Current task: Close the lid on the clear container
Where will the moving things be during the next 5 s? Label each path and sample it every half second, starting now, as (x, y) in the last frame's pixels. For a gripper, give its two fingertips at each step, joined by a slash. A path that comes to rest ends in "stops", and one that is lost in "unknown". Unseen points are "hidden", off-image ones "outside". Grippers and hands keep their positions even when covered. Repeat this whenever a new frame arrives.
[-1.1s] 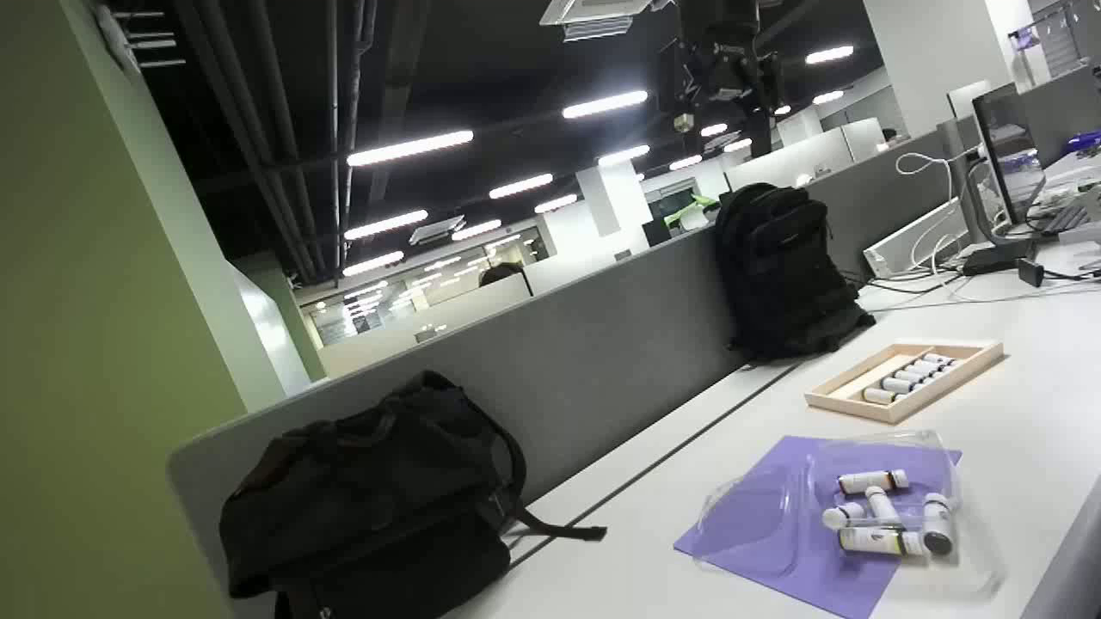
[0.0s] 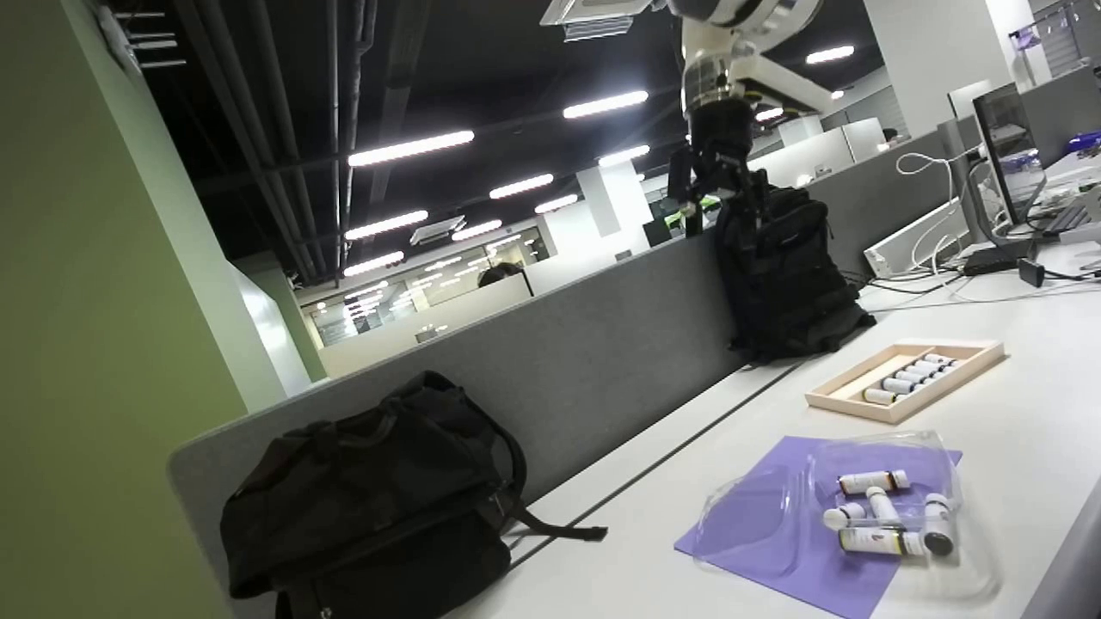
gripper: (743, 244)/(695, 235) (752, 322)/(706, 318) (746, 333)/(700, 330) (739, 339)/(694, 335) (726, 379)/(683, 374) (726, 411)/(682, 406) (741, 427)/(698, 422) (757, 457)/(715, 446) (759, 477)/(720, 464) (738, 483)/(702, 460) (740, 475)/(702, 438)

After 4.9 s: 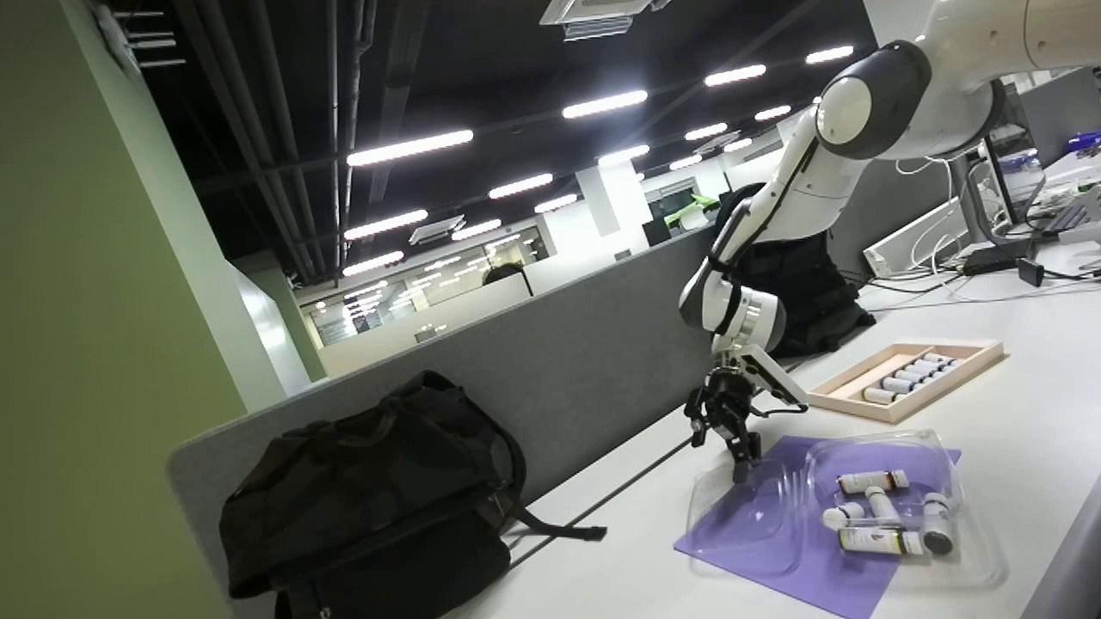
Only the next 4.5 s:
clear hinged plastic container with small bottles: (840, 504) (833, 498) (833, 490) (840, 490) (852, 493) (857, 490) (857, 488) (866, 483) (880, 479) (888, 483)
gripper: (738, 481)/(701, 448) (740, 452)/(703, 411) (746, 432)/(703, 392) (755, 440)/(707, 403) (754, 447)/(705, 415) (733, 424)/(690, 390) (734, 409)/(693, 371) (750, 390)/(705, 350) (780, 383)/(726, 348) (837, 371)/(772, 343)

